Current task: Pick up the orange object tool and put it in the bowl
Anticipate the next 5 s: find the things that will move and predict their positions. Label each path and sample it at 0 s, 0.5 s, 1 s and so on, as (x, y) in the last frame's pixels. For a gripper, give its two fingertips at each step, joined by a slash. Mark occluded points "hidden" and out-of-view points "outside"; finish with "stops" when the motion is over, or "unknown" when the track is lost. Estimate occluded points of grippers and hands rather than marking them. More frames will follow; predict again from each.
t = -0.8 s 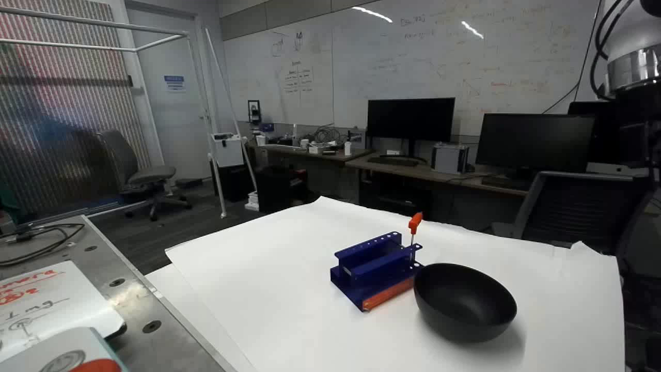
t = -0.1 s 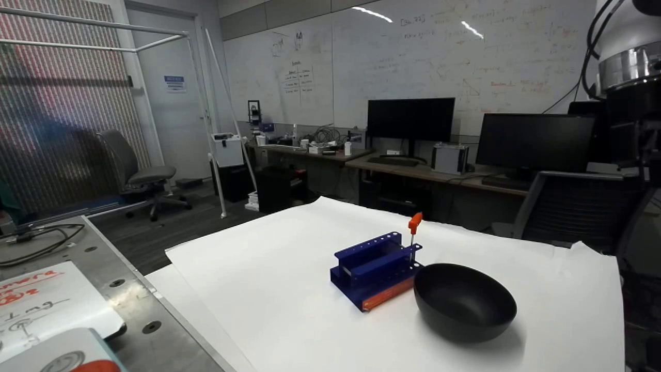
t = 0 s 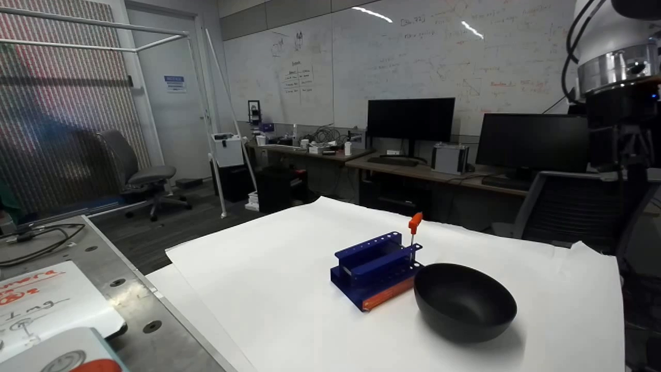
orange T-handle hex key: (414, 238) (414, 238) (414, 238) (414, 238) (413, 238) (419, 222) (458, 192) (492, 199) (492, 232) stops
gripper: (639, 194)/(616, 199) (535, 220)/(499, 228) (458, 233)/(415, 235) (425, 232)/(386, 228) (421, 236)/(400, 234) (419, 230)/(411, 230) (463, 175)/(454, 176) (500, 189)/(491, 190) (497, 240)/(490, 242) (494, 245)/(487, 247) (491, 228)/(483, 230)

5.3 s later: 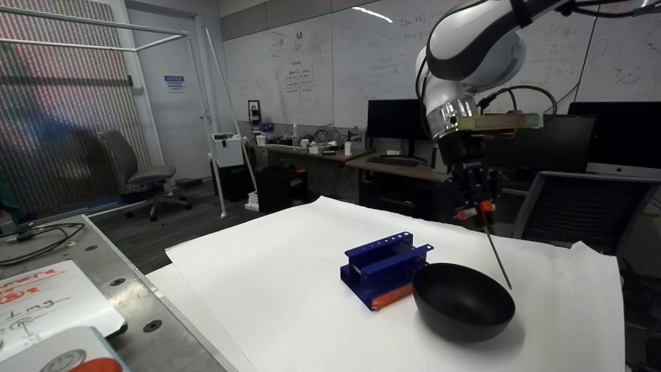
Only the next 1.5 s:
orange T-handle hex key: (486, 236) (478, 250) (475, 273) (465, 284)
black bowl: (464, 302) (464, 302) (478, 310) (485, 321)
gripper: (489, 227)/(482, 229) (478, 237)/(471, 239) (479, 271)/(472, 273) (481, 272)/(460, 278)

